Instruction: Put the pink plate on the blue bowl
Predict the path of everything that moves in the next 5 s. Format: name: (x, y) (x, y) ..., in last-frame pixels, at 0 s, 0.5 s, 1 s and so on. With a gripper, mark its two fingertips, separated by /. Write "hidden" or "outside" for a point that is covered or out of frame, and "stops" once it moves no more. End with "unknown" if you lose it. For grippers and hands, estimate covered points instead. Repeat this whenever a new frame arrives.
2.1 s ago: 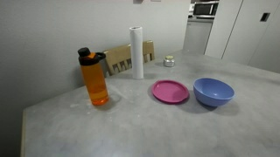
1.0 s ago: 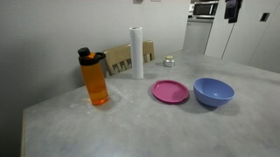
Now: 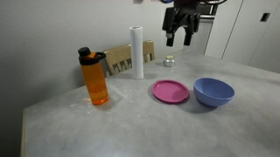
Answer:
pink plate: (170, 91) (170, 91) (170, 91) (170, 91) (170, 91) (169, 91) (170, 90) (169, 85) (173, 72) (176, 63) (163, 74)
gripper: (186, 45)/(170, 46) (170, 72)/(150, 74) (165, 85)/(146, 87) (162, 90)/(145, 92) (158, 91)/(146, 92) (161, 91)/(148, 93) (157, 91)/(153, 91) (154, 88)/(152, 89) (155, 71)/(153, 72) (158, 61)/(155, 62) (146, 68)/(143, 68)

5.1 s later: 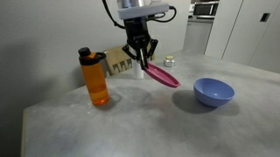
pink plate: (161, 75) (166, 79) (177, 72) (202, 68) (221, 72) (239, 78) (238, 75) (222, 76) (218, 77) (220, 76) (227, 74)
gripper: (146, 69)/(144, 70) (150, 72)/(147, 73) (163, 63)/(161, 63) (190, 57)/(188, 58) (213, 64)/(211, 64) (225, 70)/(223, 70) (224, 68)/(221, 69) (209, 69)/(206, 69) (202, 73)/(200, 74) (206, 70)/(203, 71) (212, 67)/(209, 69)

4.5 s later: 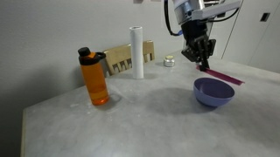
pink plate: (220, 76) (227, 74) (224, 79) (219, 83) (214, 85) (210, 84) (207, 83) (203, 83) stops
blue bowl: (213, 92) (213, 92) (213, 92) (213, 92) (211, 91) (208, 89) (206, 88) (203, 87) (203, 86) (204, 87) (205, 87)
gripper: (206, 70)/(204, 71) (212, 68)/(209, 69) (210, 74)/(208, 75) (203, 79)/(200, 80) (198, 80)/(196, 81) (196, 79)/(192, 81) (192, 81)/(191, 82) (188, 82)/(186, 83) (184, 88)/(183, 88) (184, 88)/(182, 89) (186, 77)/(173, 81)

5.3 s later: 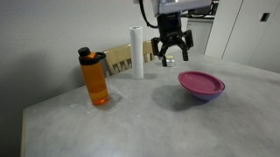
pink plate: (201, 83) (201, 83) (201, 83) (201, 83) (202, 83) (204, 83) (205, 82) (206, 82) stops
gripper: (184, 61)/(166, 66) (156, 69)/(148, 70) (147, 89)/(147, 89) (158, 95)/(158, 95) (180, 91)/(180, 91) (189, 87)/(189, 87) (191, 87)/(191, 87) (193, 87)/(192, 87) (195, 85)/(195, 86) (195, 84)/(195, 84) (184, 62)/(184, 62)

